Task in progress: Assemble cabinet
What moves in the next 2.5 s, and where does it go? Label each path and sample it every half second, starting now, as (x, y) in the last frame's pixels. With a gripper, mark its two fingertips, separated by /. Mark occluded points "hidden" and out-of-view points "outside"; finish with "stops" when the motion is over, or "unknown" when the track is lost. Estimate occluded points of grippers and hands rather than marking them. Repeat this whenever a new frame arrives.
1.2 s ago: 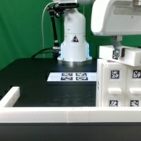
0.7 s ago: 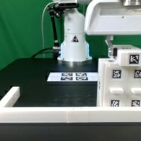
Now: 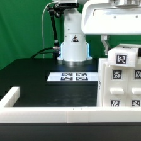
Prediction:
gripper: (112, 55)/(138, 56) (111, 55)/(134, 56) (111, 54)/(128, 56) (114, 53)/(121, 56) (116, 52)/(116, 55) (116, 53)/(116, 56)

